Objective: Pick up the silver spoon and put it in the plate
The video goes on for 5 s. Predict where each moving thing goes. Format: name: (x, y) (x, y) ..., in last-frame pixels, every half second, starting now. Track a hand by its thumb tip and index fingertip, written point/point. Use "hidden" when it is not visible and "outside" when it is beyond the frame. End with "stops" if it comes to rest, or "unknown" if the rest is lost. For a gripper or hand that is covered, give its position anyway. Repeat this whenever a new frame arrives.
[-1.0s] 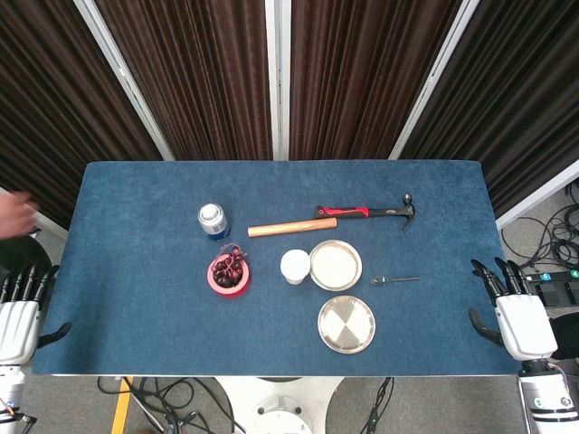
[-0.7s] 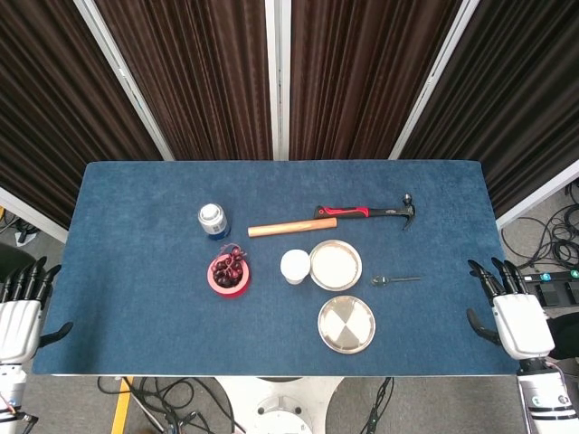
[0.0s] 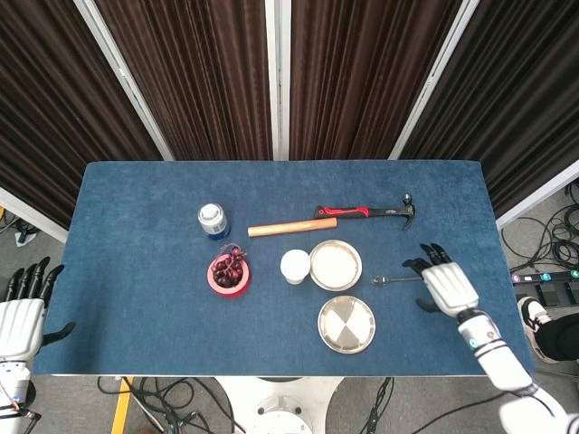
silver spoon: (394, 280) (394, 280) (394, 280) (394, 280) (395, 278) (398, 271) (363, 259) (350, 258) (344, 259) (354, 257) (352, 253)
left robot hand: (74, 324)/(63, 266) (73, 326)/(61, 268) (72, 327)/(61, 269) (72, 327)/(60, 269) (71, 327)/(58, 270) stops
right robot hand: (417, 300)/(403, 264) (406, 284)/(398, 265) (401, 284)/(395, 272) (400, 283)/(396, 275) (400, 282)/(396, 274) (406, 274)/(401, 268) (369, 259)/(363, 254) (355, 258)/(348, 252) (349, 258)/(342, 252) (361, 257)/(355, 251) (361, 256)/(355, 249)

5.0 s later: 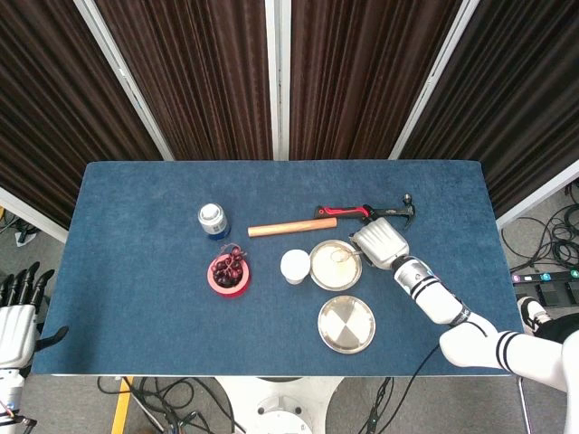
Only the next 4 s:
silver spoon: (355, 253) (320, 252) (302, 252) (301, 247) (307, 244) (327, 265) (356, 301) (346, 320) (345, 321)
right robot hand: (364, 256)/(357, 249) (328, 253)/(322, 247) (308, 250)/(302, 244) (305, 244)/(298, 243) (312, 243)/(305, 241) (331, 265)/(324, 259) (359, 302)/(350, 292) (351, 323)/(342, 311) (414, 296)/(394, 258)

